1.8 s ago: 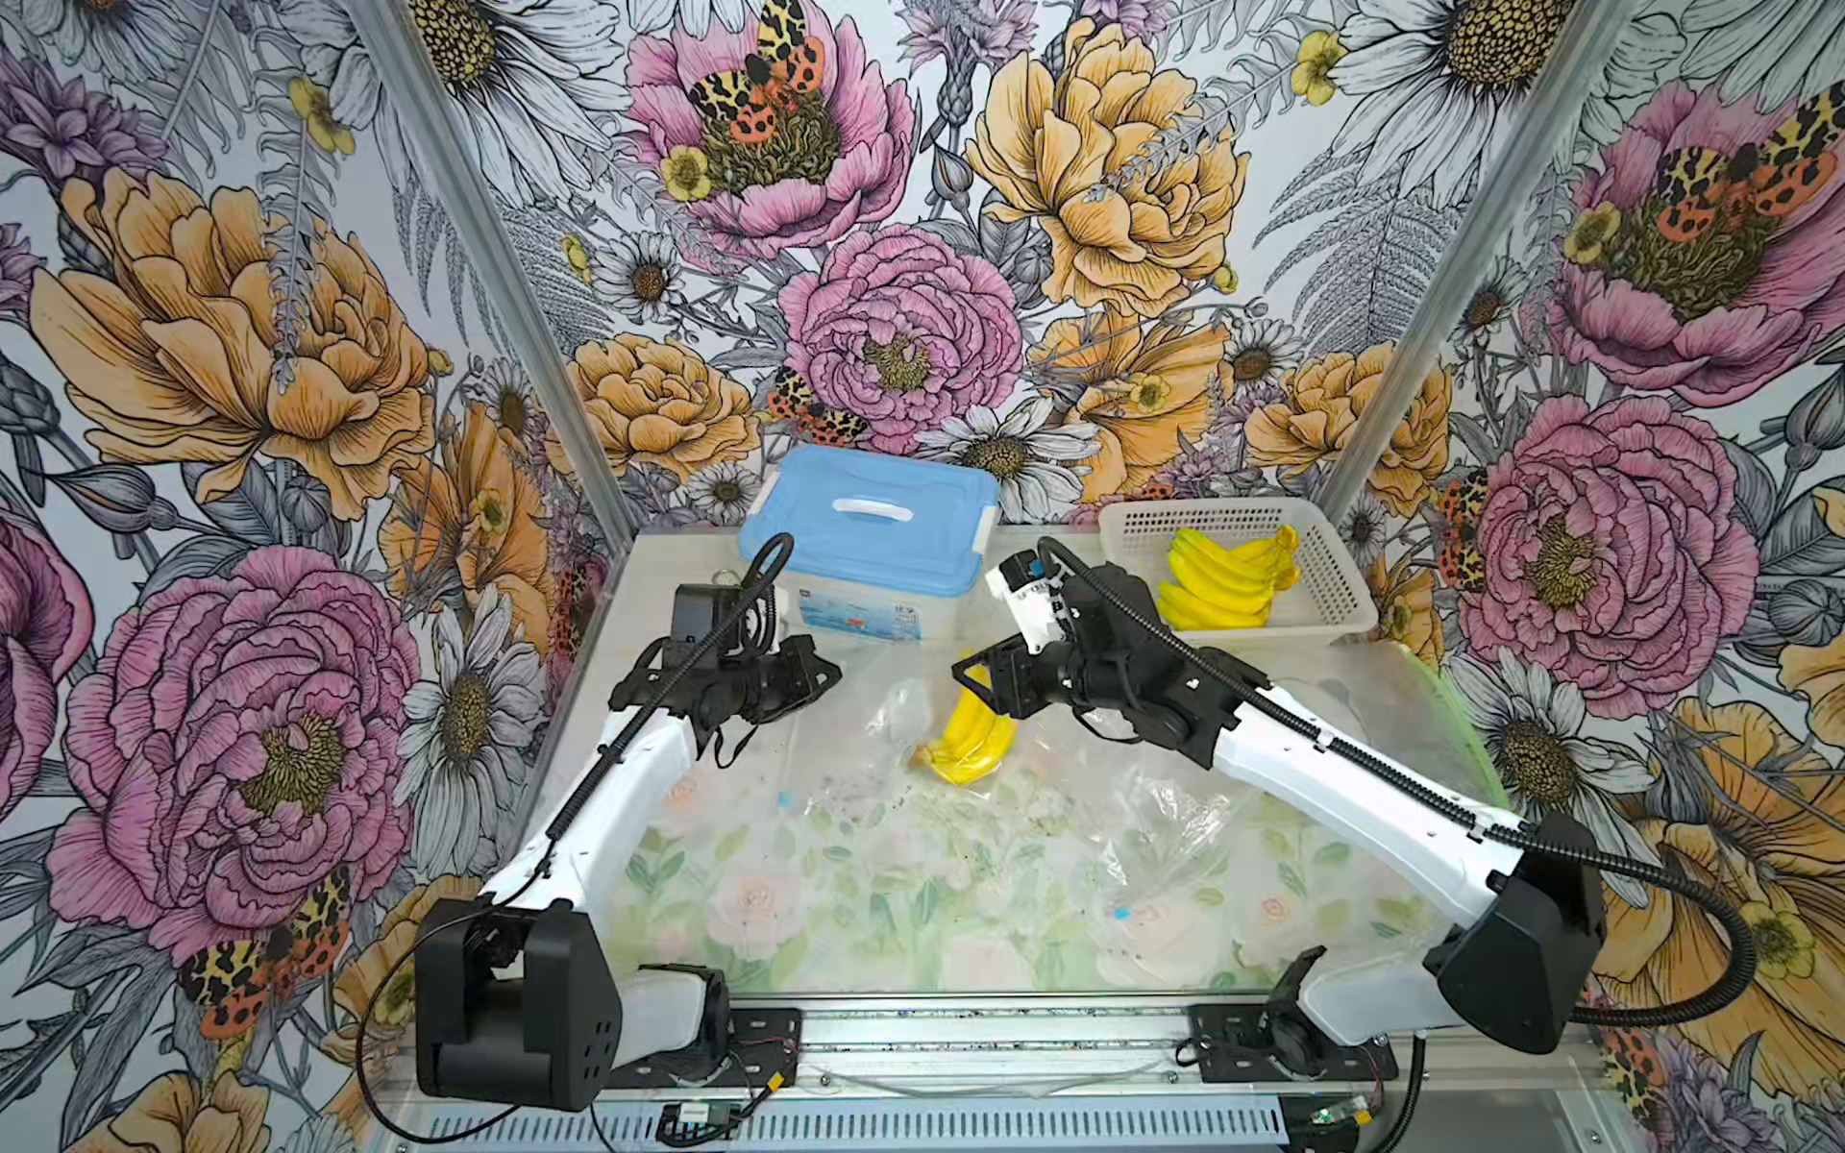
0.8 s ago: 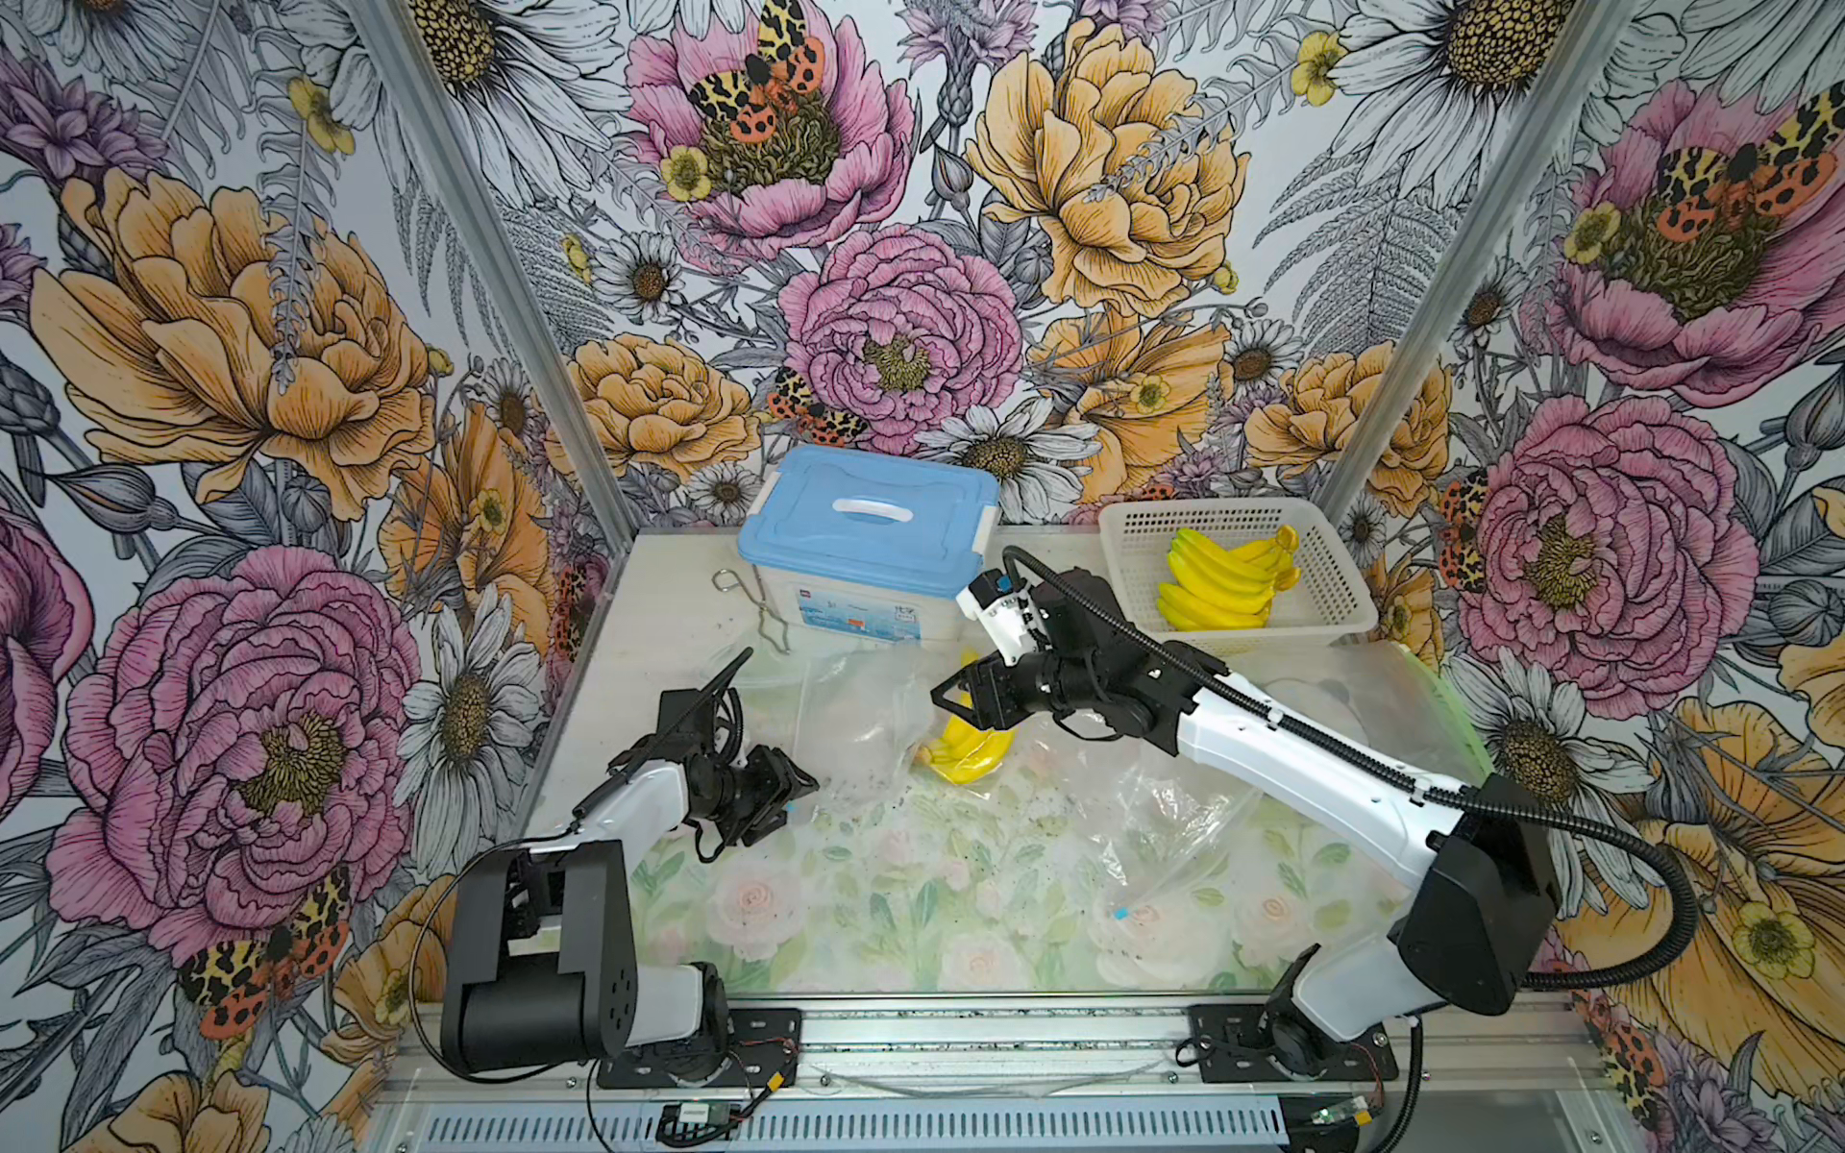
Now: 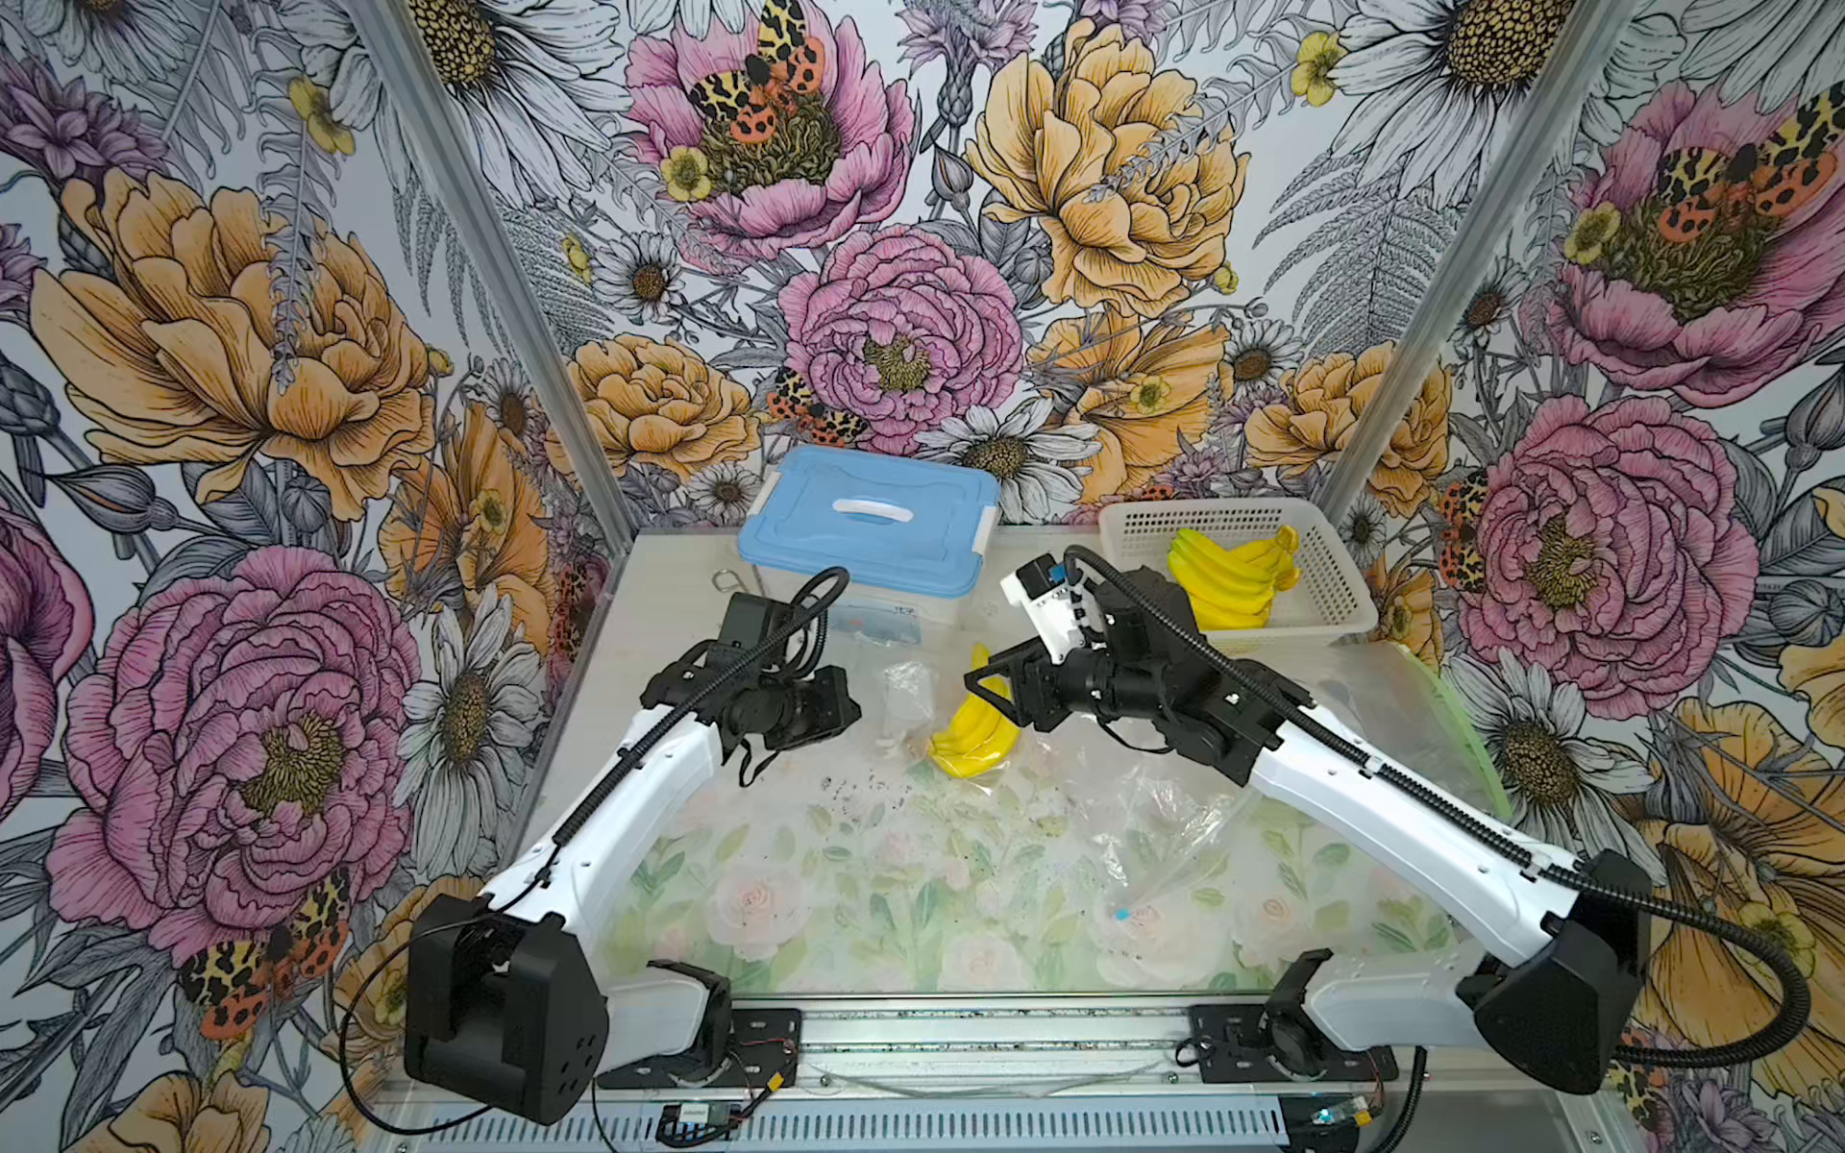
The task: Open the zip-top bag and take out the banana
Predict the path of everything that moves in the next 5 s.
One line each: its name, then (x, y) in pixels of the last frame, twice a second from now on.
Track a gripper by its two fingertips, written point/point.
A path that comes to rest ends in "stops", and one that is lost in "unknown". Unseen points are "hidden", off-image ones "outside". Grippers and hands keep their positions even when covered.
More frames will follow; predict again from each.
yellow banana bunch: (974, 729) (912, 753) (866, 775) (886, 785) (906, 796) (922, 806) (918, 812) (926, 816) (939, 814) (937, 810) (937, 793)
clear zip-top bag with blue slider: (917, 721) (896, 730) (882, 739) (894, 747) (907, 755) (916, 762) (913, 769) (925, 774) (942, 770) (934, 758) (931, 706)
robot's left gripper: (855, 715)/(858, 714) (888, 634)/(893, 635) (964, 656)/(967, 659) (927, 696)/(930, 699) (895, 728)/(898, 732) (879, 726)/(883, 729) (861, 720)/(864, 723) (855, 693)/(859, 696) (784, 708)/(859, 744) (812, 712)/(863, 748) (781, 676)/(840, 710)
robot's right gripper: (968, 679)/(993, 663) (1031, 654)/(1054, 615) (1021, 675)/(1036, 623) (1011, 699)/(1018, 638) (963, 683)/(964, 621) (937, 677)/(932, 616) (917, 666)/(915, 655) (951, 706)/(951, 704) (964, 711)/(964, 710) (963, 711)/(964, 710) (960, 724)/(966, 685)

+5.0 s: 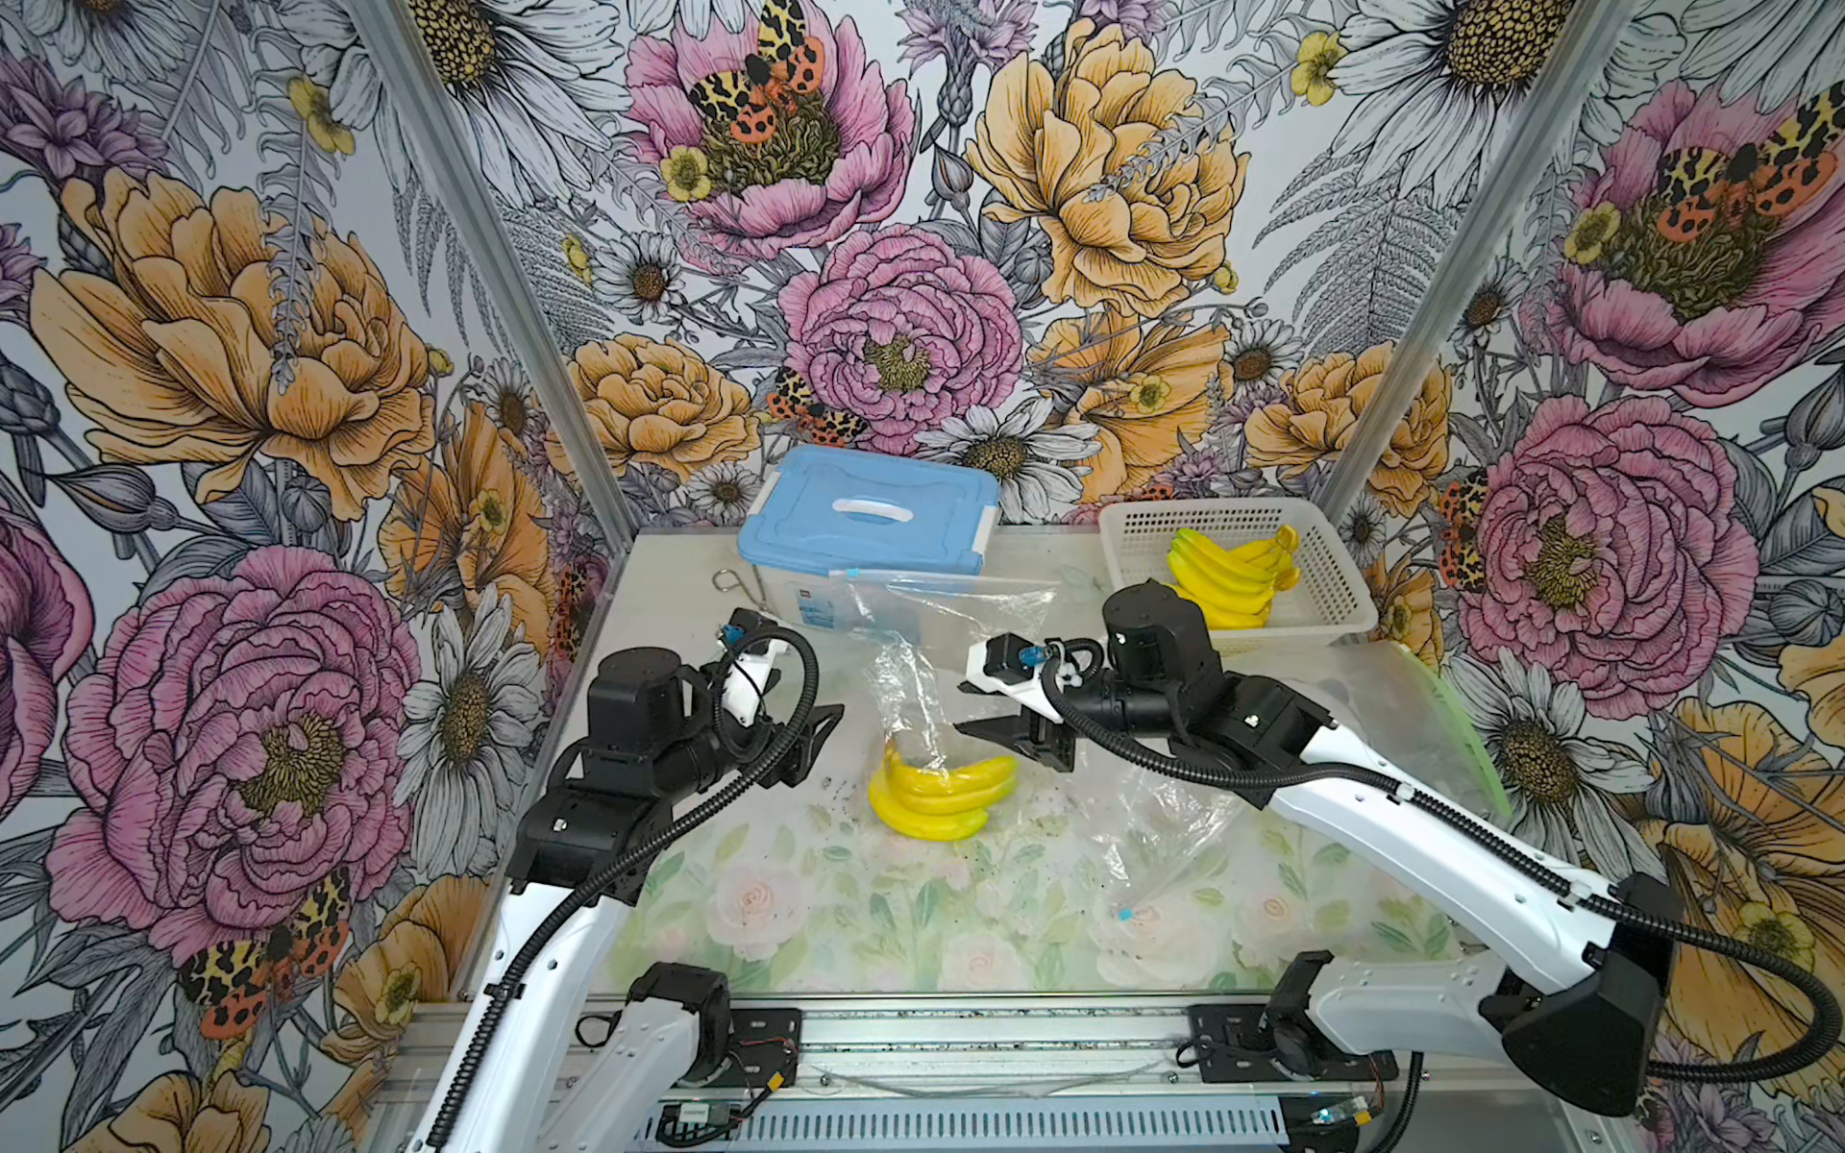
yellow banana bunch: (937, 793) (943, 778) (943, 778) (943, 778) (937, 787) (1005, 727) (1011, 756) stops
clear zip-top bag with blue slider: (931, 706) (943, 698) (943, 698) (943, 698) (934, 698) (975, 711) (986, 741) stops
robot's left gripper: (781, 676)/(840, 710) (791, 664)/(848, 677) (779, 670)/(836, 674) (778, 672)/(835, 674) (803, 689)/(852, 702) (830, 668)/(871, 709) (865, 702)/(892, 753) (868, 706)/(882, 734) (866, 721)/(872, 733) (861, 734)/(867, 745) (862, 736)/(862, 737)
robot's right gripper: (960, 724)/(966, 685) (1018, 621)/(1069, 585) (1013, 582)/(1058, 563) (999, 595)/(1019, 582) (1002, 592)/(1003, 592) (1028, 642)/(1028, 640) (1044, 685)/(1045, 684) (1045, 681)/(1046, 680) (1043, 682)/(1044, 681) (1041, 681)/(1041, 680) (1038, 686)/(1046, 664)

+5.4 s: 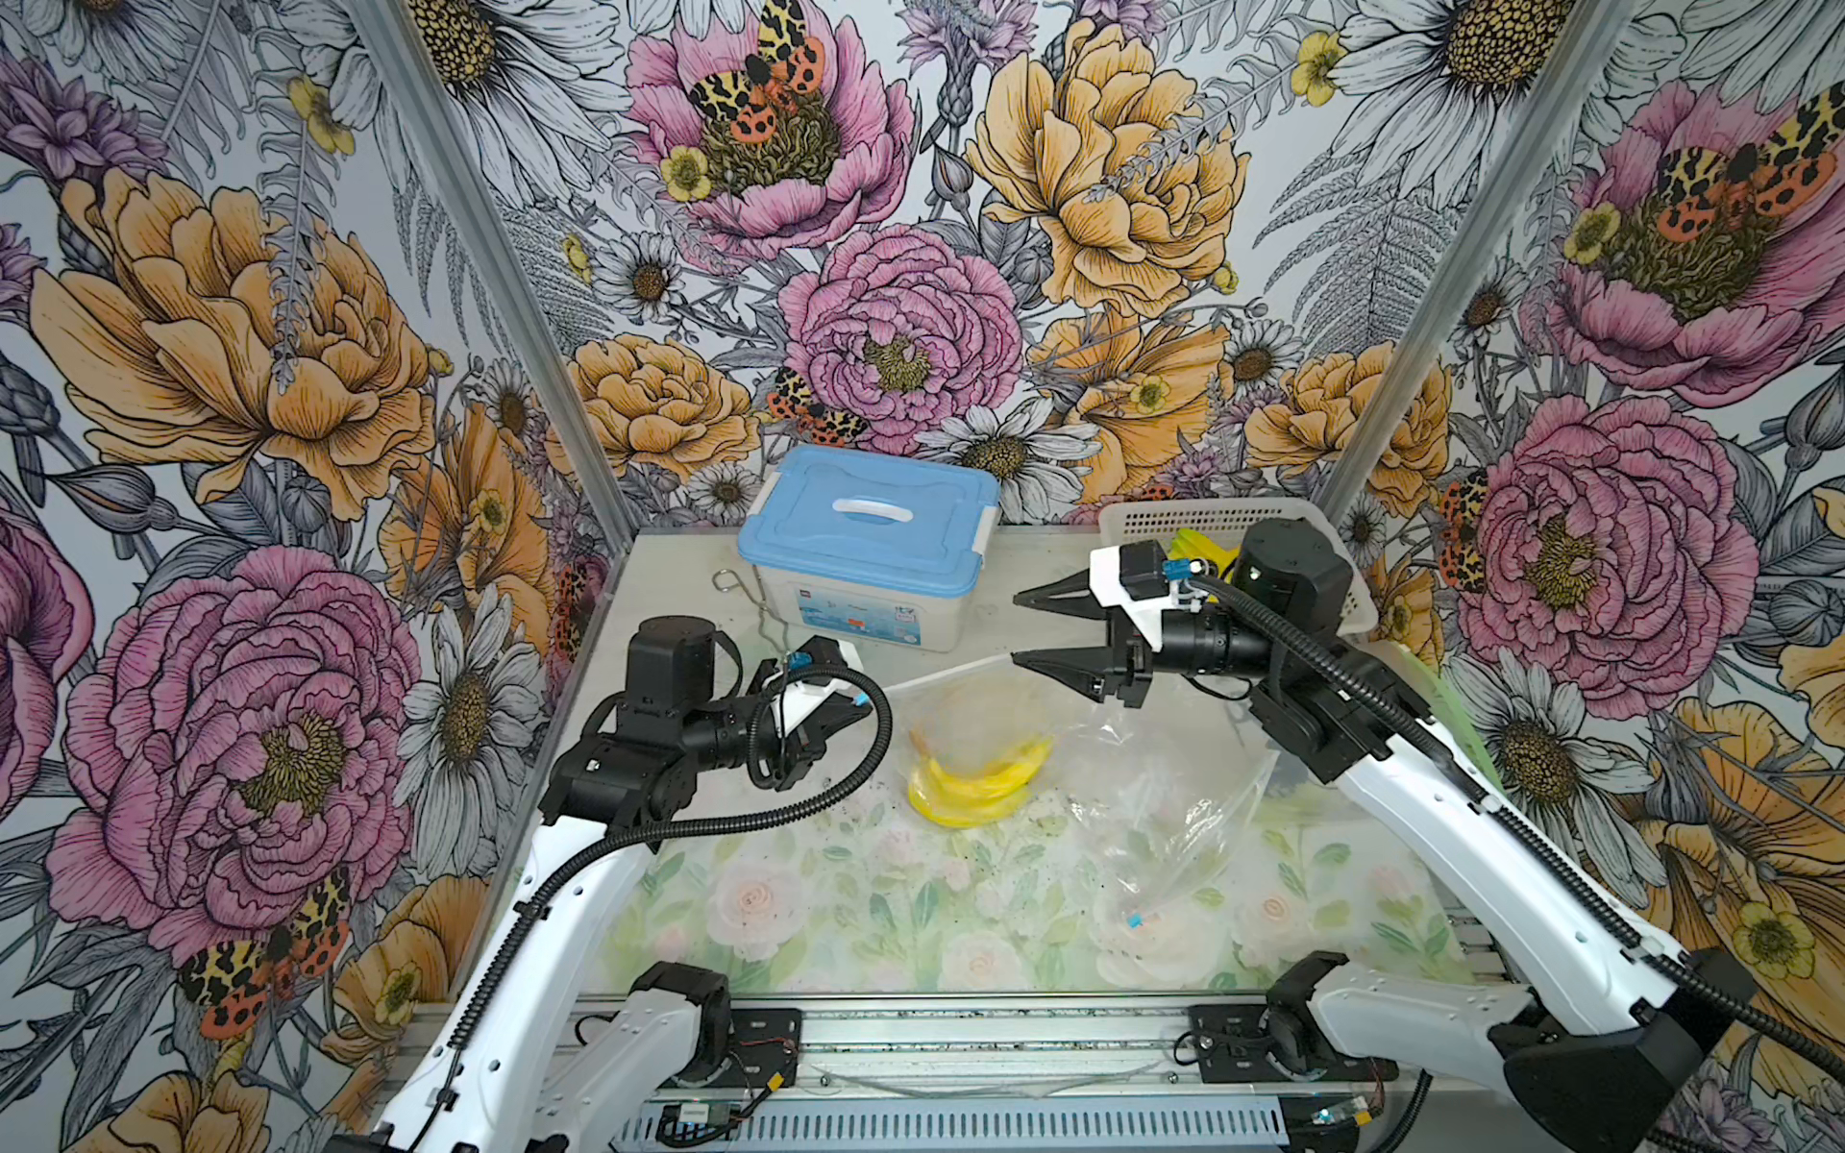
yellow banana bunch: (972, 787) (973, 787) (974, 787) (974, 787) (974, 787) (974, 791) (966, 790) (941, 782) stops
robot's left gripper: (869, 709)/(869, 710) (885, 709)/(886, 710) (895, 699)/(895, 700) (902, 700)/(902, 702) (900, 701)/(901, 703) (900, 690)/(900, 692) (855, 659)/(855, 661) (837, 636)/(838, 637) (872, 649)/(873, 651) stops
robot's right gripper: (1014, 653)/(1018, 600) (937, 708)/(930, 660) (904, 707)/(895, 666) (886, 689)/(885, 683) (896, 688)/(895, 682) (942, 684)/(942, 676) (1010, 694)/(1011, 686) (1047, 722)/(1048, 713) (1020, 793)/(1024, 752) (992, 711)/(1005, 663) (975, 721)/(990, 682)

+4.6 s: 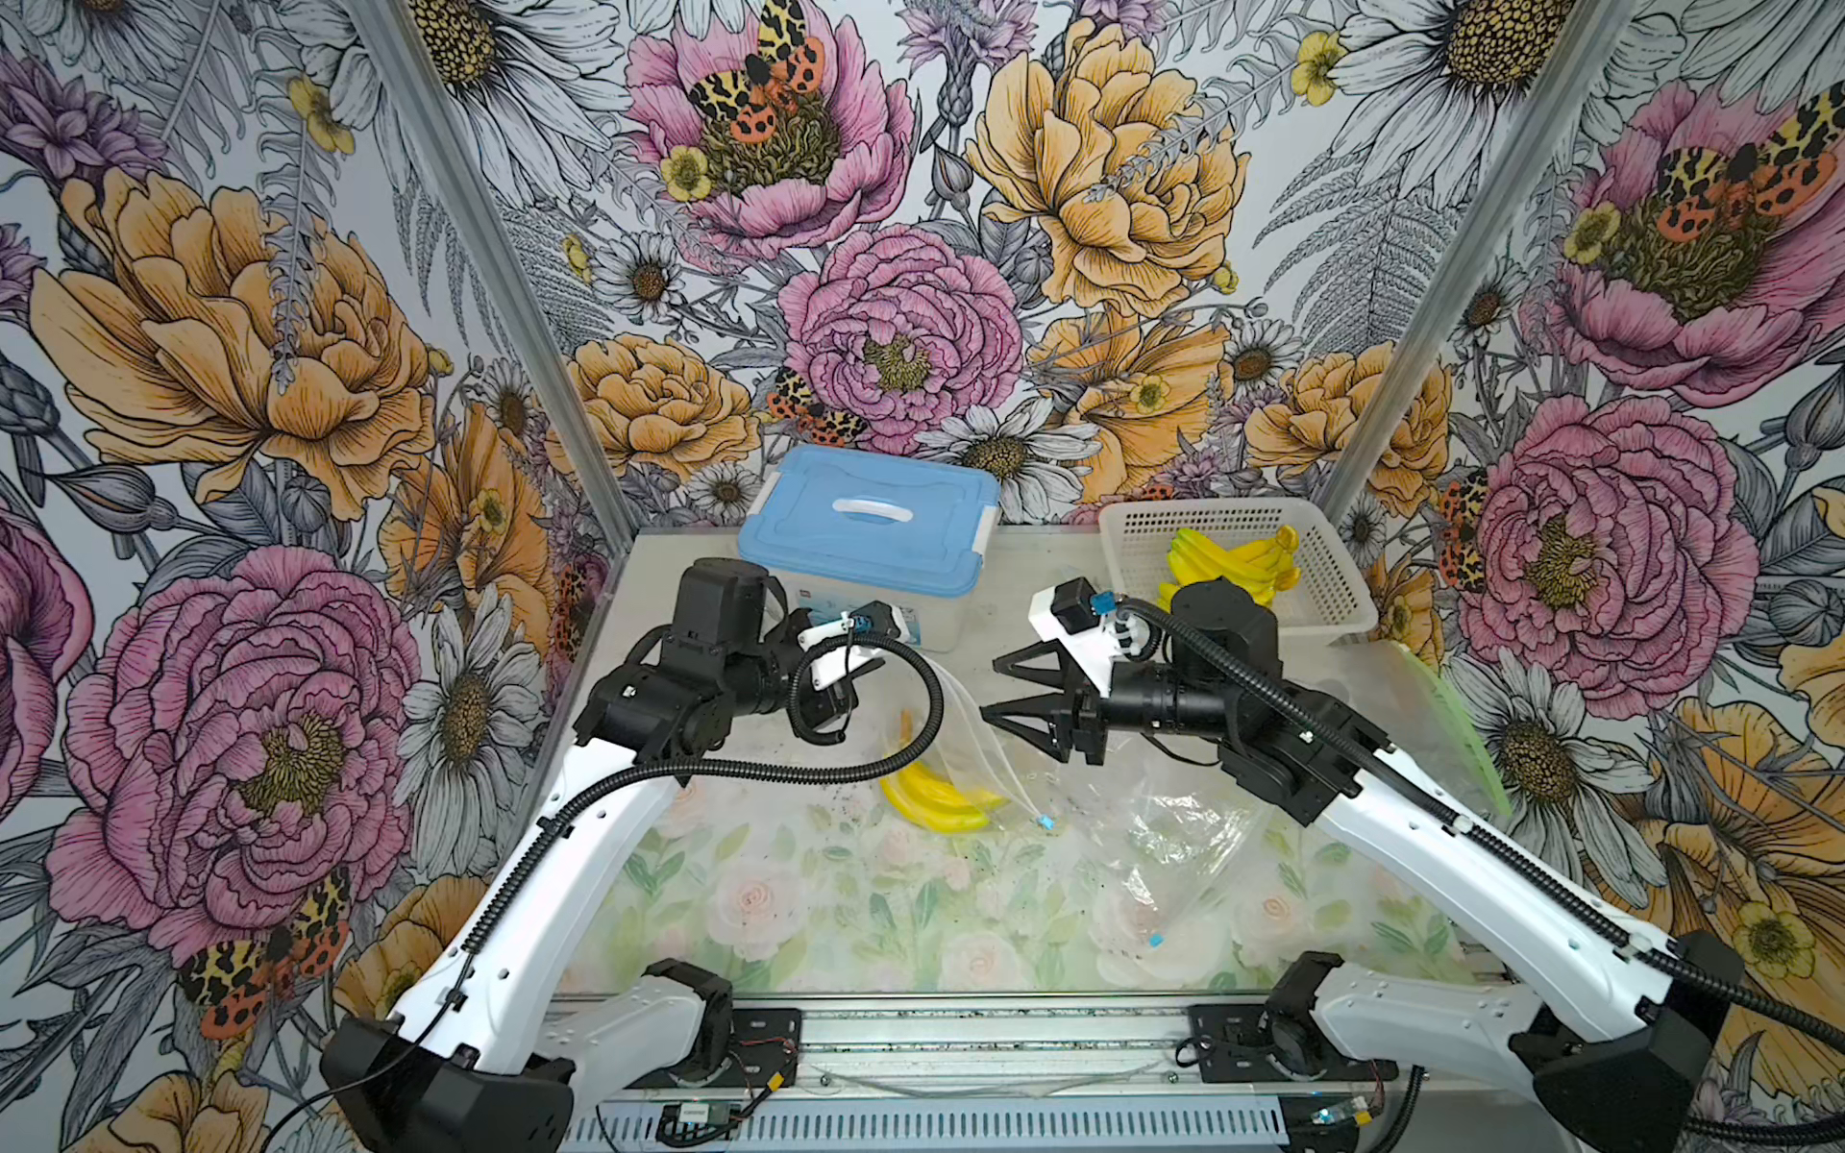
yellow banana bunch: (934, 790) (934, 790) (934, 790) (928, 790) (947, 753) (954, 725) (947, 732) (920, 751) (767, 792) (813, 824) (809, 822)
clear zip-top bag with blue slider: (946, 747) (949, 747) (949, 747) (943, 747) (957, 703) (948, 695) (924, 698) (887, 700) (849, 737) (890, 794) (881, 801)
robot's left gripper: (880, 662)/(881, 663) (879, 662)/(879, 664) (878, 664)/(879, 665) (881, 669)/(882, 671) (856, 602)/(904, 663) (863, 632)/(925, 628) (832, 735)/(899, 713) (813, 711)/(815, 710) (889, 705)/(890, 705) (927, 753)/(928, 753) (937, 748)/(938, 748)
robot's right gripper: (982, 712)/(996, 668) (973, 726)/(988, 687) (979, 728)/(992, 701) (963, 732)/(976, 707) (965, 666)/(966, 665) (936, 615)/(938, 614) (917, 646)/(918, 645) (924, 652)/(926, 651) (998, 713)/(999, 712) (1022, 709)/(1030, 708) (928, 799)/(929, 799)

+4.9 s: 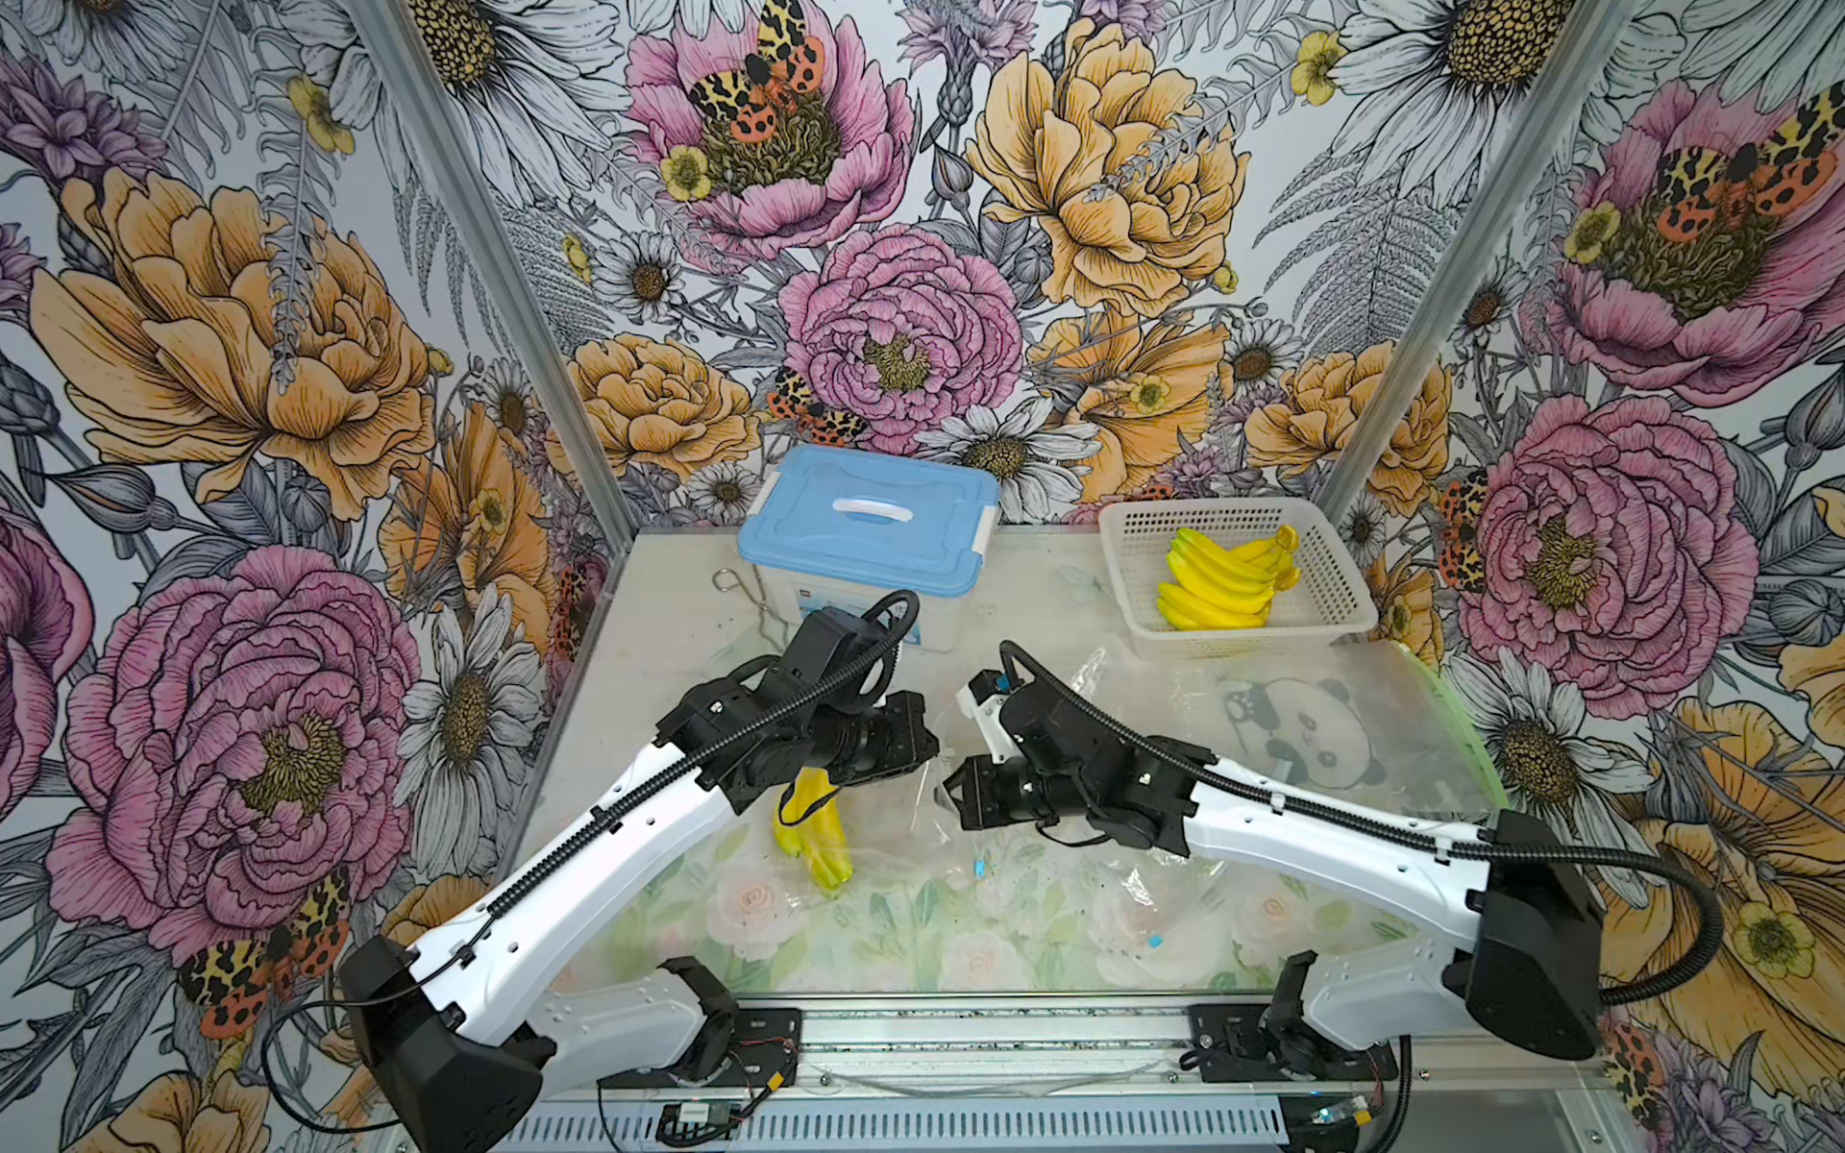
yellow banana bunch: (813, 824) (793, 812) (789, 804) (808, 804) (819, 806) (819, 800) stops
robot's left gripper: (936, 748)/(937, 748) (927, 738)/(929, 737) (950, 748)/(952, 747) (938, 764)/(939, 764) (963, 803)/(964, 802) (973, 795)/(974, 795) (820, 737)/(862, 712) (752, 770)/(797, 733) (777, 745)/(808, 717) (812, 701)/(813, 700) (775, 746)/(824, 707)
robot's right gripper: (938, 793)/(939, 793) (881, 813)/(882, 813) (861, 826)/(861, 826) (925, 843)/(926, 843) (959, 827)/(959, 827) (922, 832)/(922, 832) (941, 832)/(942, 833) (968, 819)/(969, 819) stops

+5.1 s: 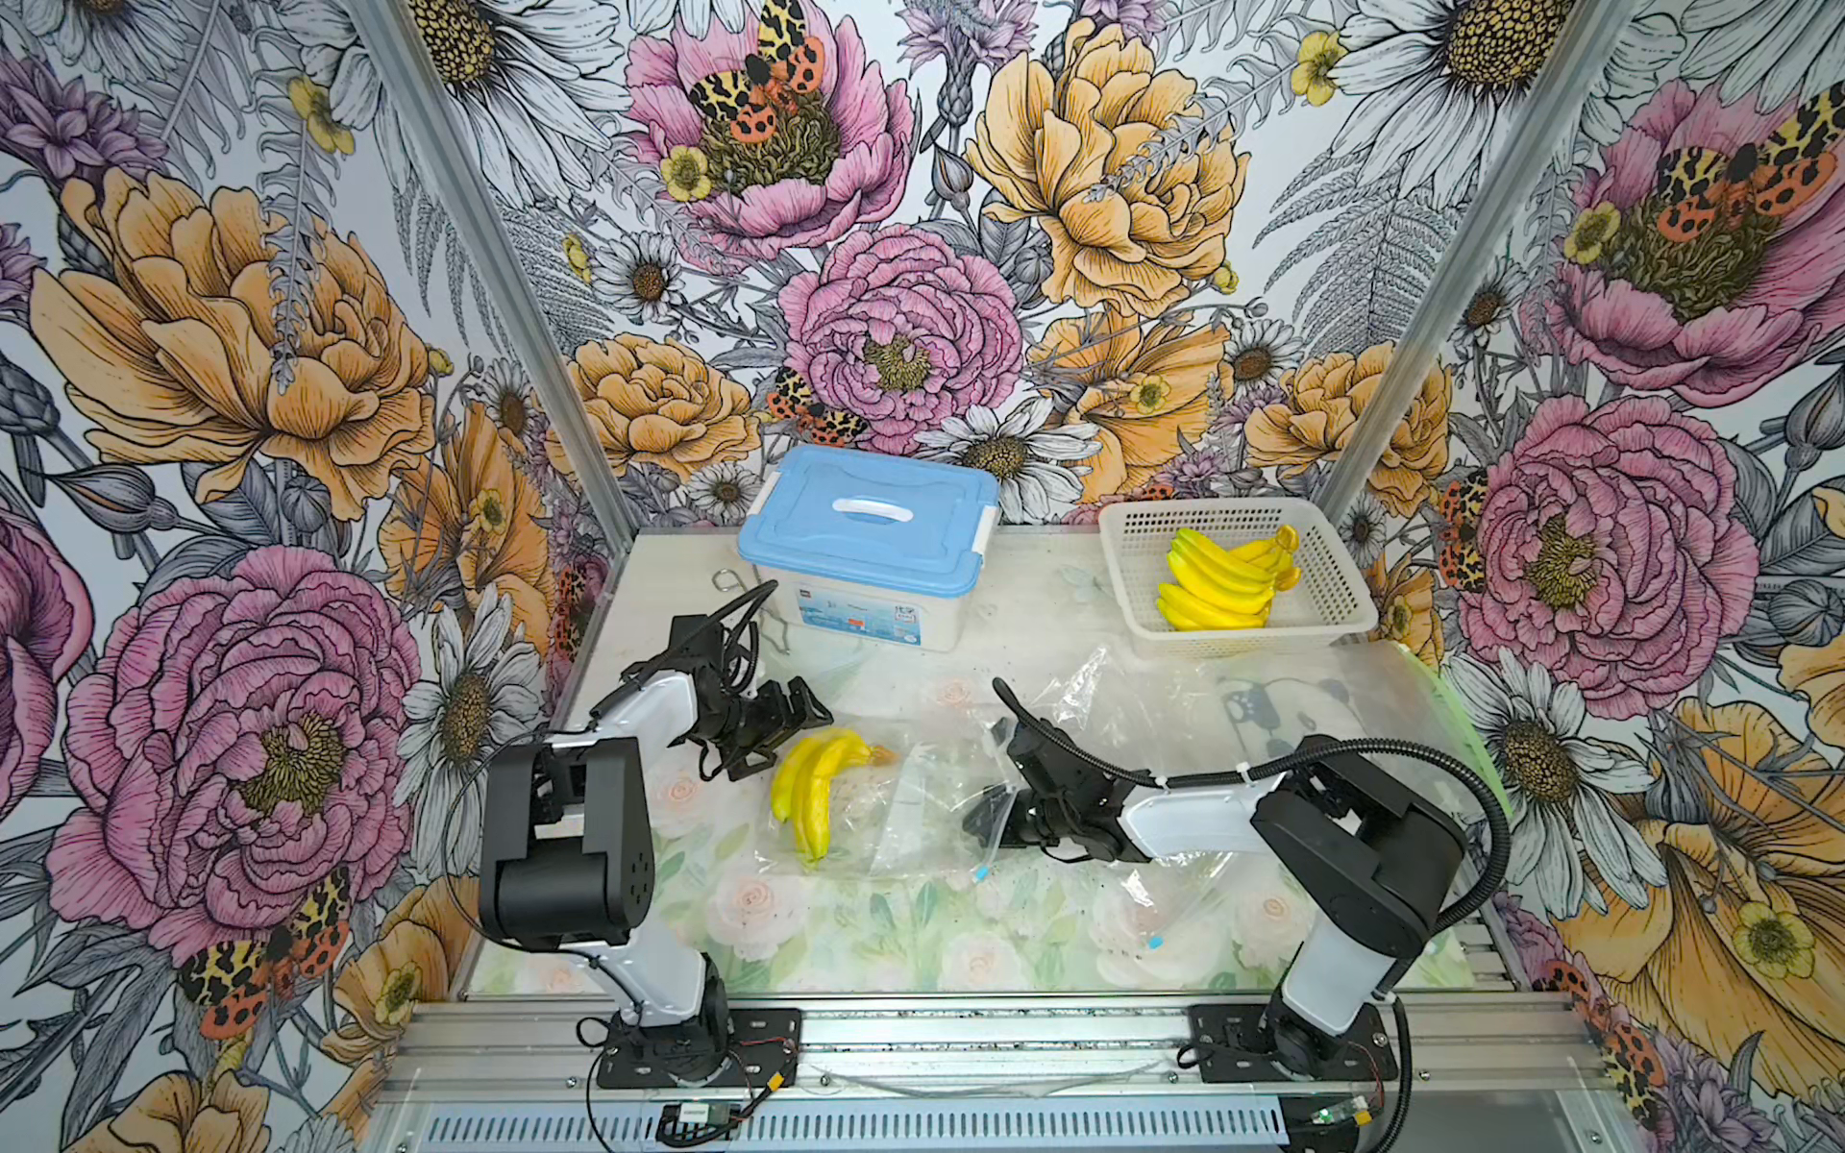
yellow banana bunch: (816, 787) (836, 801) (871, 755) (870, 775) (864, 796) (859, 807) (859, 862) (840, 871) stops
clear zip-top bag with blue slider: (879, 796) (891, 807) (917, 781) (922, 793) (920, 808) (906, 818) (882, 856) (865, 861) stops
robot's left gripper: (781, 758)/(832, 720) (817, 748)/(821, 745) (866, 674)/(867, 674) (862, 688)/(864, 687) (835, 729)/(836, 729) (832, 723)/(833, 722) (839, 790)/(840, 789) (836, 811)/(837, 811) (841, 813)/(842, 812) (831, 810)/(832, 809) (826, 808)/(827, 807)
robot's right gripper: (964, 825)/(965, 826) (964, 825)/(965, 825) (965, 824)/(966, 824) (974, 823)/(975, 823) (972, 827)/(972, 827) (923, 826)/(935, 823) (874, 853)/(891, 843) (846, 863)/(871, 850) (826, 867)/(869, 847) (847, 869)/(877, 856) (843, 875)/(872, 863)

